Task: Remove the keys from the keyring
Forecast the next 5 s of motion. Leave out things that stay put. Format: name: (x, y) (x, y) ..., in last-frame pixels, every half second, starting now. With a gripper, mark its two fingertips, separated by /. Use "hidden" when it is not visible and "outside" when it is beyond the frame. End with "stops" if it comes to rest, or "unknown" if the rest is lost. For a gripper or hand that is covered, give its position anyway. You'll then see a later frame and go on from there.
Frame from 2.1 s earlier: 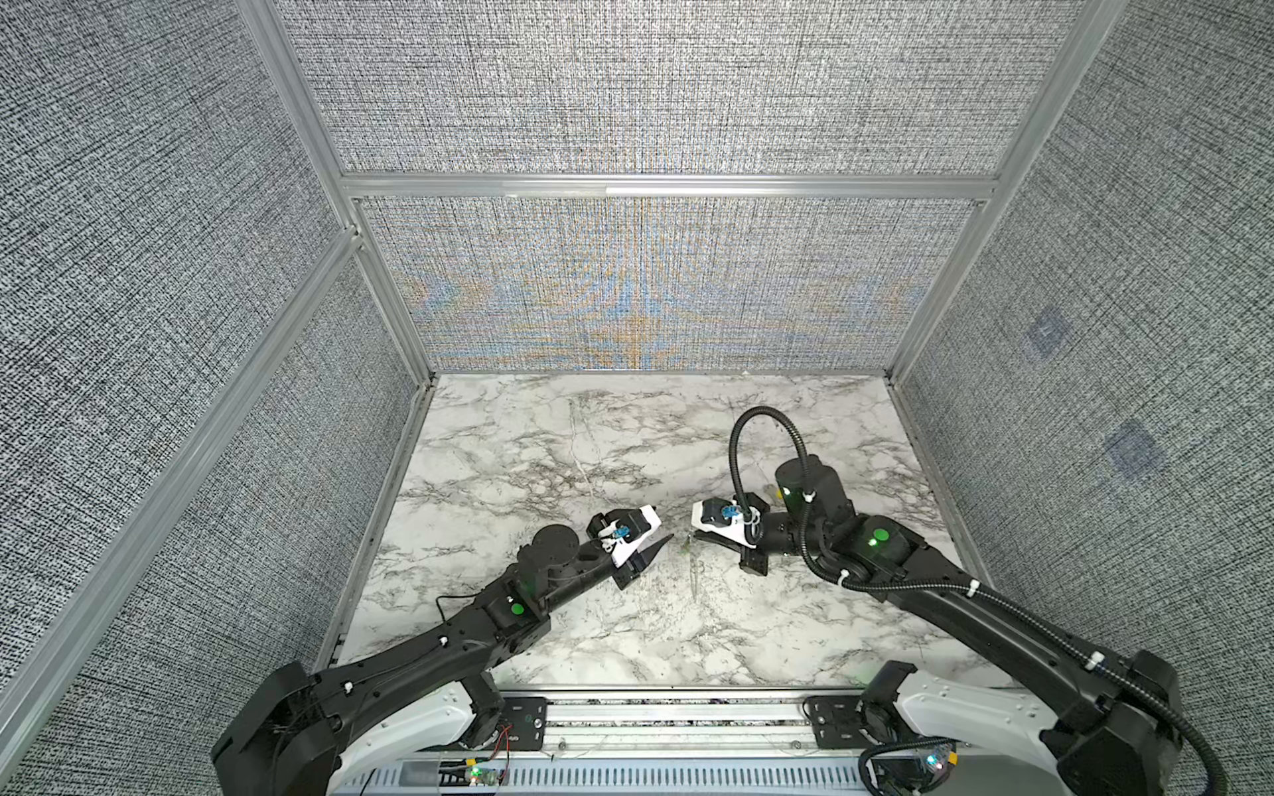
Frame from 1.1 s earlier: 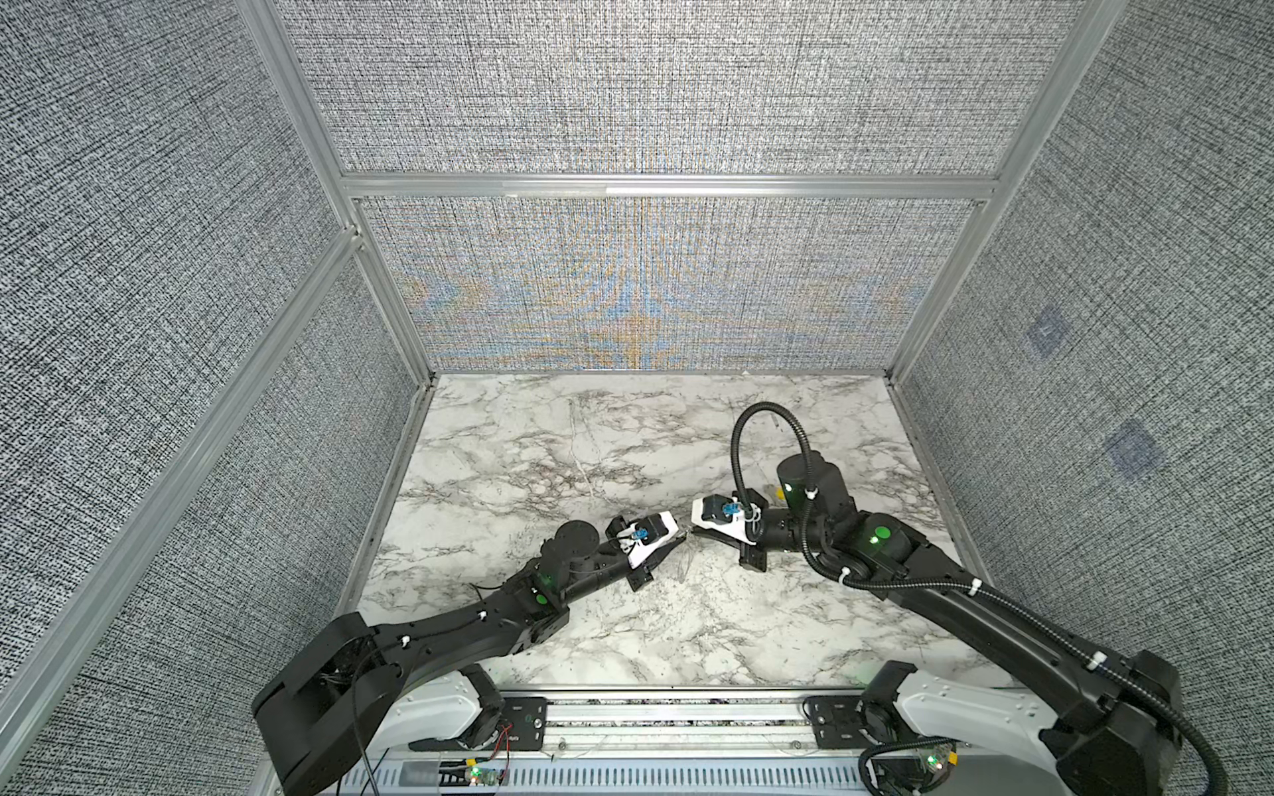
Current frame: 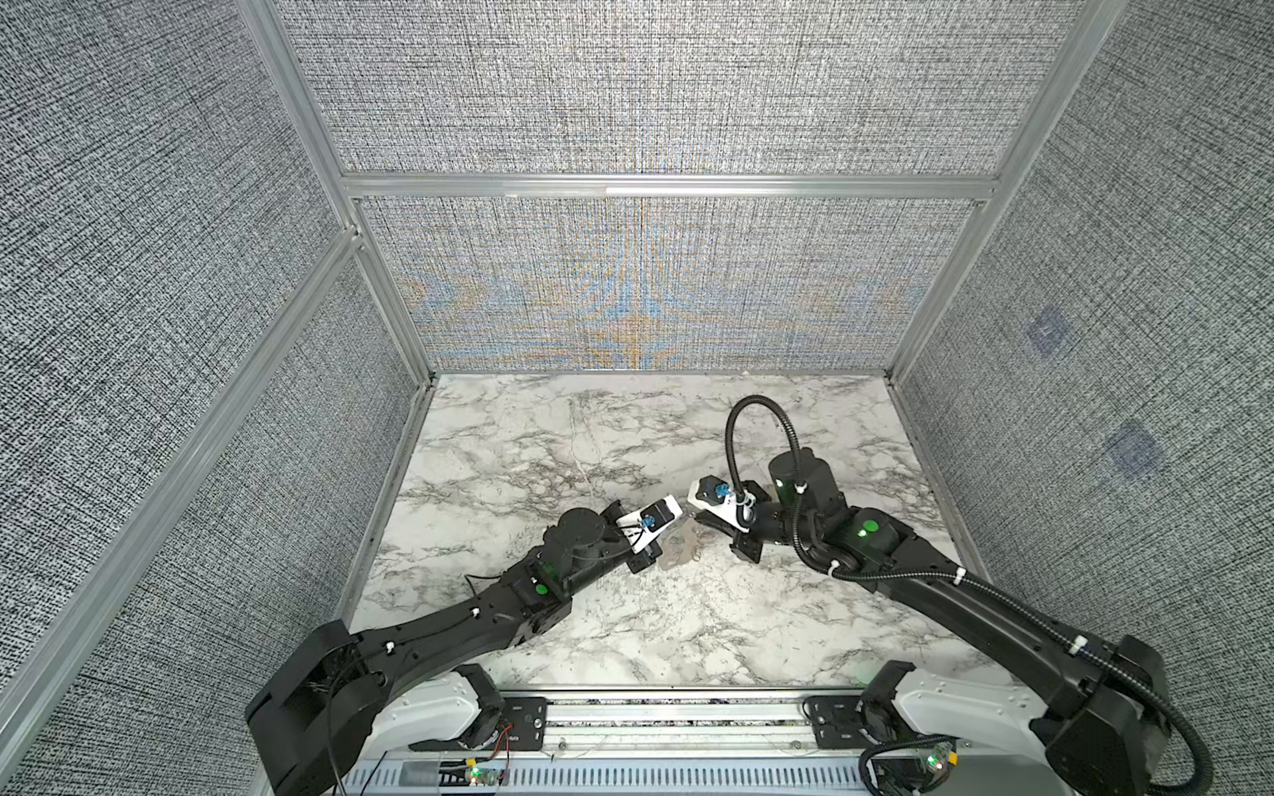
left gripper: (689, 513)/(685, 509) (691, 507)/(687, 503) (689, 507)/(685, 503) (675, 507)/(667, 494) (683, 503)/(675, 488) (682, 503)/(676, 492) (681, 502)/(678, 495) (683, 498)/(681, 494) (687, 492)/(685, 488) (685, 497)/(682, 491) (674, 506)/(665, 484)

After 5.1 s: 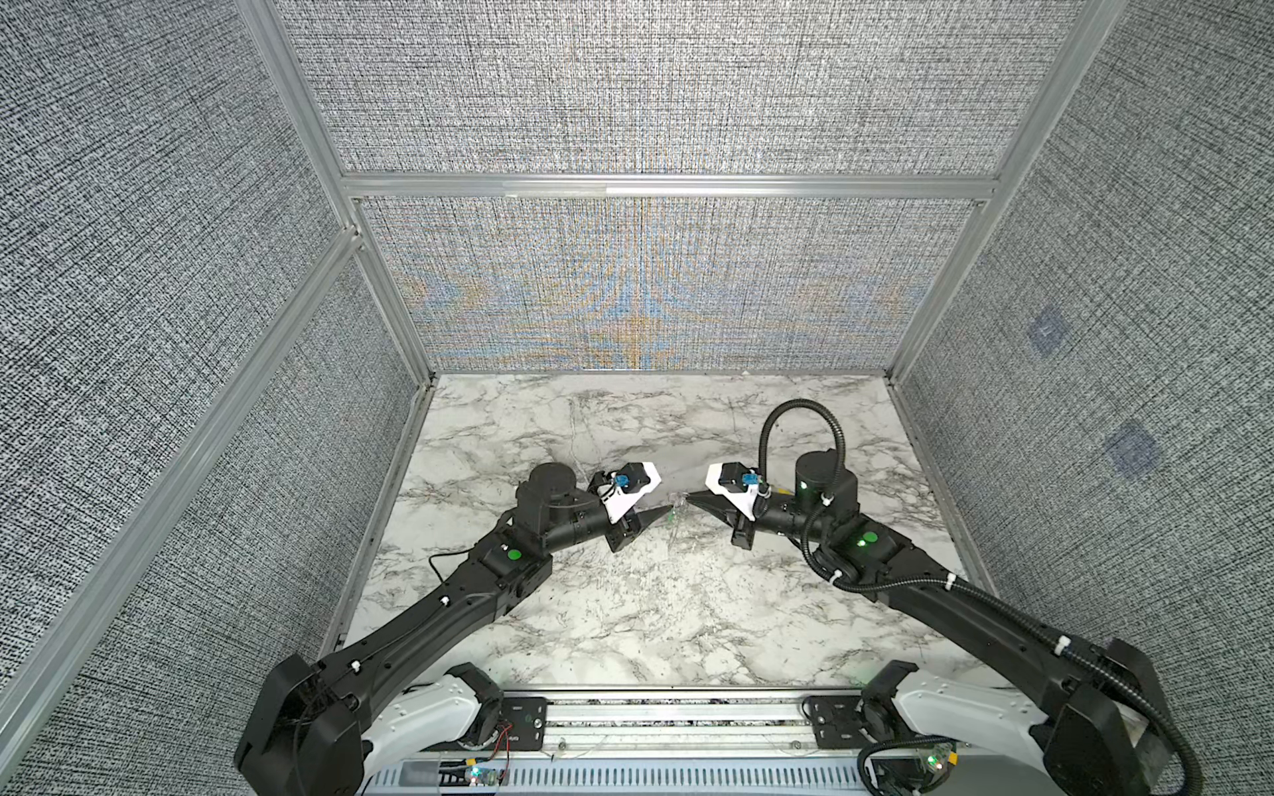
key with green tag: (675, 509) (673, 494) (673, 487) (669, 484) (673, 484) (675, 485) (671, 493) (669, 501) (670, 505) (670, 507) (662, 498)
left gripper: (673, 507)/(663, 484) (675, 507)/(659, 484) (676, 496)/(669, 481) (669, 482)/(666, 476) (679, 485)/(675, 480) (683, 502)/(671, 483) (664, 482)/(649, 463) (670, 489)/(664, 475) (673, 490)/(670, 482) (677, 489)/(675, 485) (681, 478)/(679, 474)

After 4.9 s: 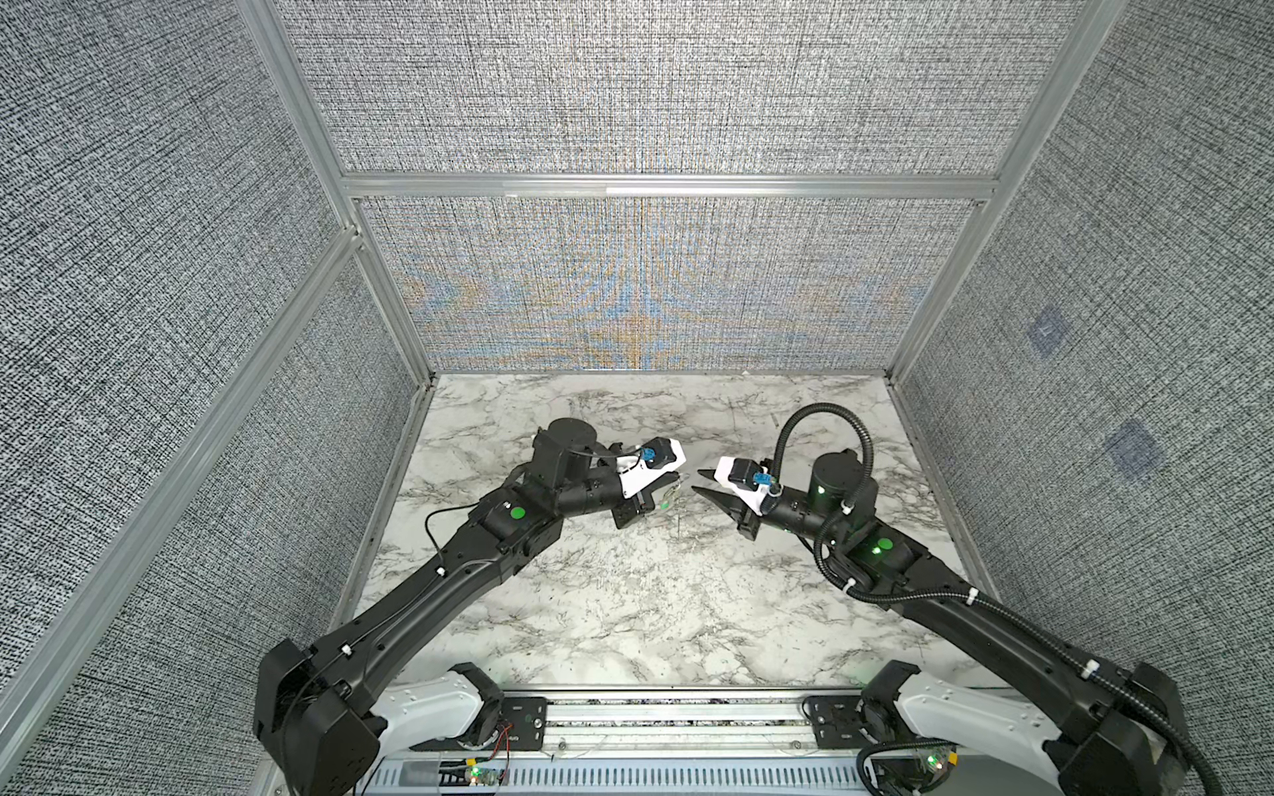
left gripper: (681, 478)/(679, 474) (681, 482)/(679, 478) (681, 486)/(679, 482) (673, 491)/(666, 479) (669, 493)/(659, 478) (672, 492)/(661, 478) (667, 489)/(649, 466) (672, 497)/(657, 475) (676, 495)/(668, 478) stops

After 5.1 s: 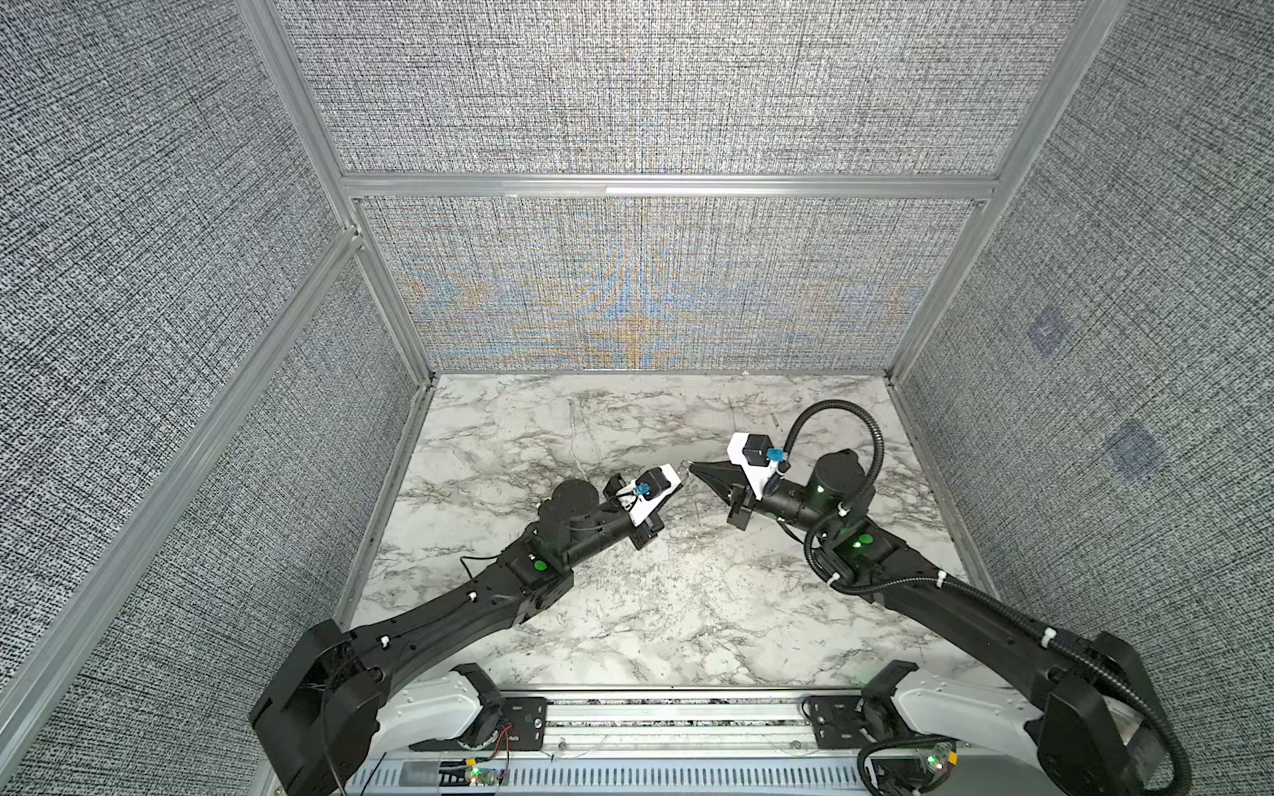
flat metal keyring: (683, 497) (685, 500) (684, 508) (683, 516) (682, 519) (680, 519) (674, 513) (673, 516) (673, 519) stops
key with green tag: (677, 482) (683, 485) (682, 493) (681, 502) (680, 507) (675, 510) (667, 503) (668, 506) stops
right gripper: (689, 468)/(689, 464) (692, 469)/(692, 465) (690, 480)/(690, 476) (688, 488)/(688, 484) (687, 492)/(688, 485) (689, 495)/(695, 472) (691, 492)/(695, 477) (687, 493)/(690, 483) (684, 494)/(685, 488) stops

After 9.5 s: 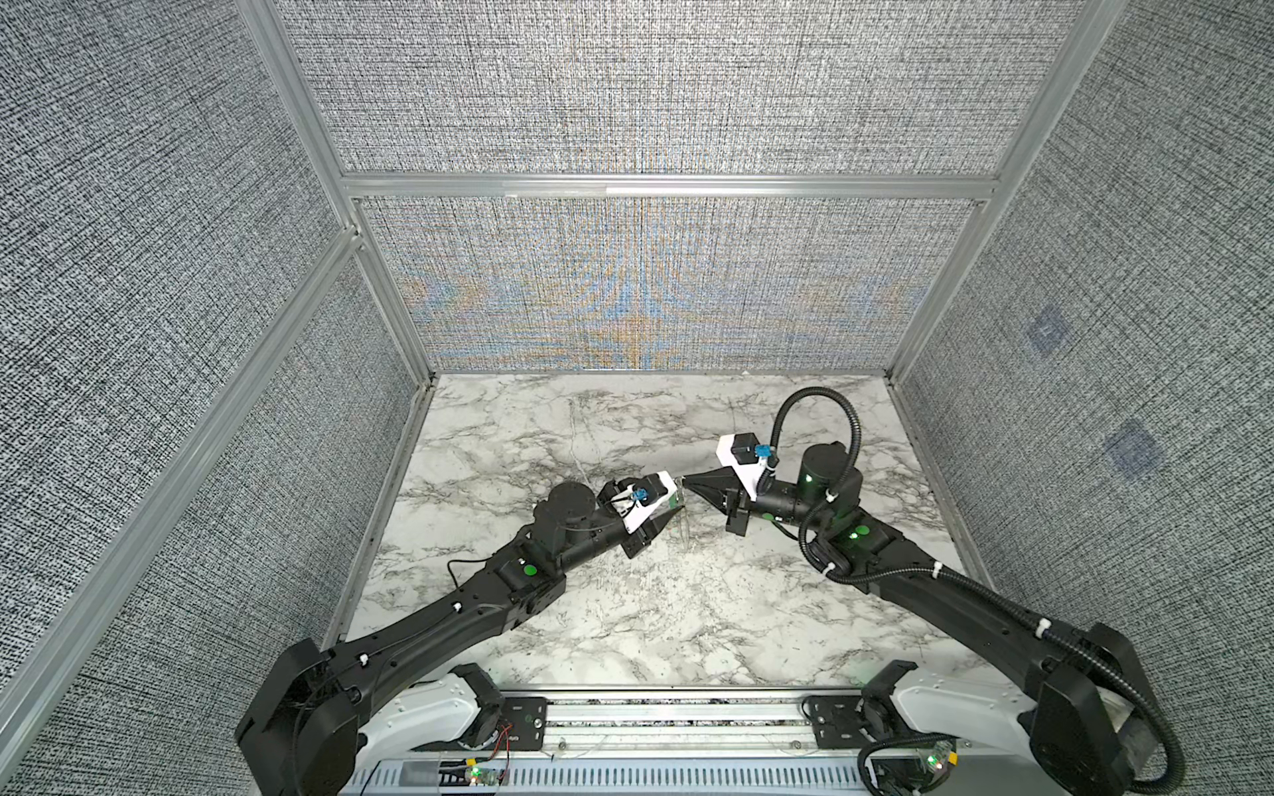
flat metal keyring: (679, 513) (681, 511) (688, 512) (700, 520) (708, 508) (697, 506) (692, 507) (689, 510) (687, 515) (687, 524) (686, 528)

